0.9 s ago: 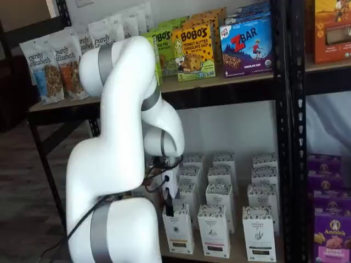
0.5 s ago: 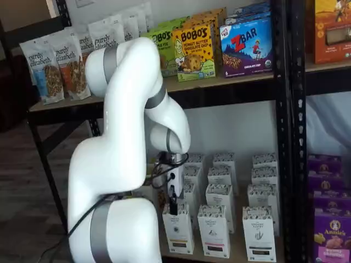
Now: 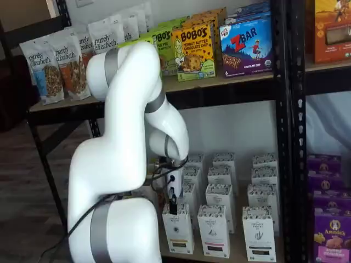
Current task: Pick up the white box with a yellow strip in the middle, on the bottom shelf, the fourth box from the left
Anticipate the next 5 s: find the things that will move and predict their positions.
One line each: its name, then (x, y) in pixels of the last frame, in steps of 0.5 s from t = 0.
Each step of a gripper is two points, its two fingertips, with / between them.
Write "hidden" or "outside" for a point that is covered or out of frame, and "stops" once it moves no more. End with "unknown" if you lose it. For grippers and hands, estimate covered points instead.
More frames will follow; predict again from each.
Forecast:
gripper: (173, 208)/(178, 192) (174, 209)/(179, 193) (174, 208)/(179, 192) (176, 208)/(181, 193) (175, 209)/(180, 195) (176, 210)/(181, 195) (178, 212)/(182, 198) (178, 215)/(183, 201) (180, 217)/(185, 202) stops

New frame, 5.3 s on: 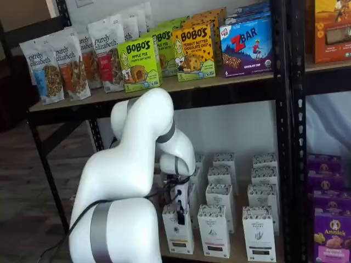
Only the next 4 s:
white box with yellow strip: (178, 229) (178, 229) (178, 229) (178, 229) (178, 230) (177, 231) (176, 233) (174, 237) (173, 241)
gripper: (181, 217)/(185, 203) (180, 218)/(184, 204) (180, 217)/(183, 205) (179, 217)/(182, 207) (178, 217)/(181, 209) (178, 217)/(180, 209) (176, 220)/(179, 212) (173, 225)/(176, 216) (173, 227)/(176, 218)

